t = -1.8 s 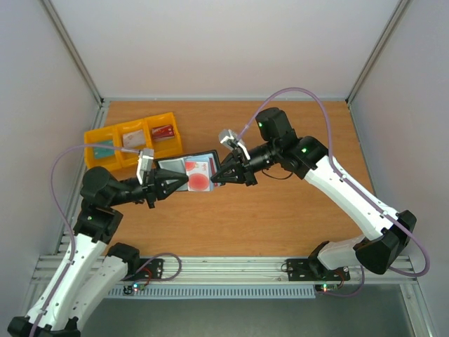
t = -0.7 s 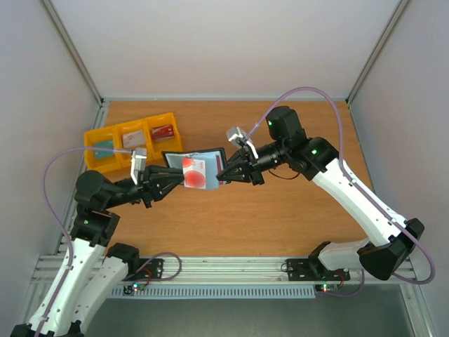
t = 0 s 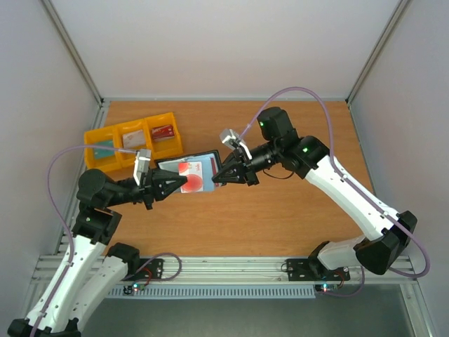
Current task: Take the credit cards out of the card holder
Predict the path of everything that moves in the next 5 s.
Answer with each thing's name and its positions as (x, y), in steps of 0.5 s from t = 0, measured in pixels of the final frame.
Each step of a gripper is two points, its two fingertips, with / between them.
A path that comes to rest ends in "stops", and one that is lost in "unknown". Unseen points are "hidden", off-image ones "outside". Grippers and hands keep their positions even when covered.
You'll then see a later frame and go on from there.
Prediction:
black card holder: (189, 171) (213, 149) (231, 129) (233, 126) (233, 129) (232, 131) (232, 132) (232, 132) (232, 132) (229, 133) (227, 133)
white card with red circles: (191, 177) (175, 159) (140, 136) (113, 140) (125, 142) (139, 145) (124, 140) (118, 151) (130, 165) (180, 192) (199, 210)
robot's left gripper: (188, 177)/(188, 177) (176, 162)/(176, 162) (132, 130)/(132, 130) (108, 136)/(108, 136) (141, 143)/(141, 143) (142, 146)/(142, 146) (121, 140)/(121, 140) (116, 152)/(116, 152) (123, 165)/(123, 165) (182, 191)/(182, 191) (198, 209)/(198, 209)
robot's right gripper: (213, 180)/(212, 178) (231, 159)/(231, 158) (241, 140)/(241, 140) (243, 139)/(244, 138) (243, 145)/(244, 144) (244, 145)/(244, 144) (244, 145)/(244, 144) (244, 145)/(244, 144) (243, 145)/(244, 144) (240, 143)/(241, 142) (238, 144)/(239, 143)

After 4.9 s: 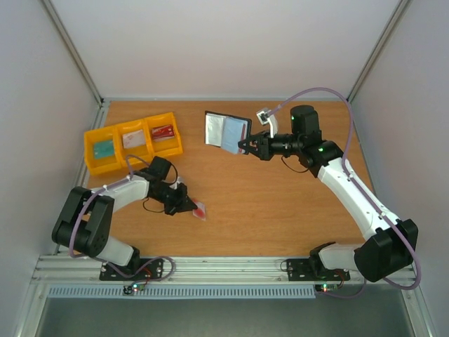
black card holder: (227, 133) (227, 133) (227, 133) (220, 137) (201, 157) (196, 165) (193, 164) (194, 164) (194, 163) (200, 157) (204, 160)
white card with red circles: (199, 209) (199, 214) (199, 217) stops
robot's left gripper: (197, 208)/(197, 208) (198, 213)/(198, 213) (194, 217)/(196, 215) (174, 212)/(186, 201) (171, 158)/(183, 171) (191, 165)/(194, 188) (187, 163)/(192, 171) (189, 165)/(189, 165) (188, 164)/(189, 164) (185, 162)/(192, 173) (188, 167)/(190, 171)
robot's right gripper: (238, 143)/(239, 142) (238, 144)/(239, 143) (238, 144)/(239, 143) (234, 148)/(234, 147) (217, 169)/(217, 168) (216, 173)/(216, 172) (215, 171)/(215, 169) (215, 176)/(214, 170) (209, 168)/(210, 159) (213, 159)/(213, 158) (217, 162)/(217, 160)

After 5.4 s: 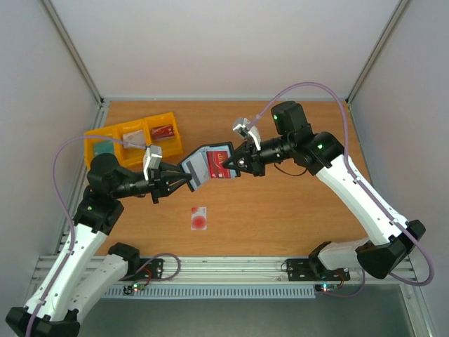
black card holder: (209, 164) (209, 162) (209, 164) (208, 166) (204, 168) (201, 160) (203, 162) (205, 167) (208, 169) stops
white floral card: (197, 169) (198, 166) (198, 170) (197, 173) hidden (189, 164) (191, 168) (193, 172) (196, 176) (197, 176) (199, 177)
robot's left gripper: (191, 172)/(192, 176) (192, 172)/(192, 173) (192, 176)/(192, 177) (193, 177)/(192, 180) (191, 162)/(193, 171) (192, 165)/(196, 185) (193, 174)/(194, 179) (194, 178)/(194, 183) stops

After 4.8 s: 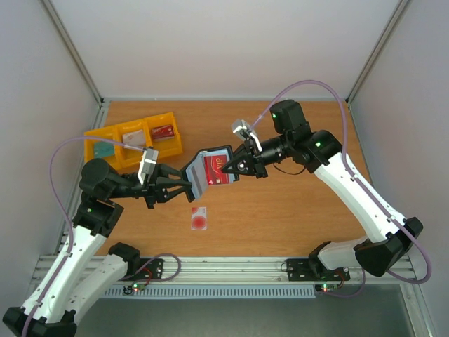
black card holder: (209, 171) (205, 169) (199, 166) (195, 166) (189, 159) (175, 159) (180, 167) (188, 173) (193, 177) (204, 164) (204, 150)
white floral card: (197, 177) (199, 175) (197, 171) (192, 170) (180, 164) hidden hidden (201, 173) (206, 176) (213, 165) (211, 153)
robot's left gripper: (193, 178)/(192, 184) (191, 165)/(193, 174) (189, 162)/(194, 173) (189, 166)/(191, 169) (183, 161)/(184, 161) (157, 157)/(158, 158) (176, 165)/(177, 166) (187, 174)/(188, 175) (188, 177)/(189, 178) (174, 160)/(186, 169) (185, 163)/(190, 171)
robot's right gripper: (221, 170)/(221, 168) (220, 168)/(220, 167) (212, 168)/(212, 167) (210, 166)/(210, 165) (203, 170)/(206, 149) (206, 163)/(218, 145) (198, 166)/(204, 144) (209, 177)/(207, 169) (211, 181)/(210, 178) (215, 174)/(214, 172) (213, 156)/(214, 155)

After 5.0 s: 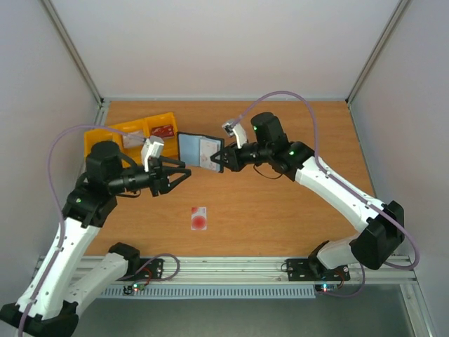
black card holder: (201, 151) (188, 167) (189, 172) (192, 173) (193, 173) (193, 173) (193, 173) (194, 173) (197, 173) (198, 174) (203, 173)
white floral card: (209, 154) (198, 170) (199, 175) (200, 176) (200, 176) (200, 176) (200, 176) (200, 176) (202, 177) stops
robot's left gripper: (186, 164)/(191, 171) (188, 168)/(192, 173) (193, 176)/(193, 176) stops
robot's right gripper: (211, 158)/(212, 156) (201, 176)/(201, 174) (204, 179)/(203, 177) (206, 183)/(203, 177) (210, 177)/(210, 176) (213, 179)/(211, 175) (217, 179)/(213, 169) (214, 176)/(213, 175) (216, 176)/(216, 174) stops

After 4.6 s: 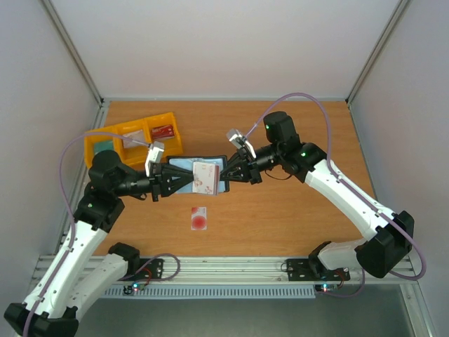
black card holder: (199, 175) (204, 172) (201, 175) (203, 171) (218, 156) (226, 145) (222, 149) (206, 164) (200, 180) (196, 183) (193, 176)
white floral card: (204, 178) (205, 177) (206, 179) (199, 175) (183, 160) (170, 191) (166, 210) stops
robot's left gripper: (193, 174)/(194, 177) (196, 175)/(196, 178) (199, 181)/(199, 181) (192, 178)/(192, 178) (180, 167)/(180, 167) (167, 194)/(167, 194) (150, 216)/(160, 204) (161, 159)/(173, 157) (187, 170)/(192, 190) (194, 175)/(193, 191) (192, 175)/(193, 176)
robot's right gripper: (218, 178)/(217, 177) (219, 179)/(218, 178) (219, 179)/(219, 178) (222, 174)/(221, 173) (234, 166)/(234, 165) (240, 153)/(240, 152) (236, 158)/(236, 157) (221, 169)/(221, 168) (217, 187)/(217, 186) (216, 186)/(215, 185) (222, 187)/(215, 172)

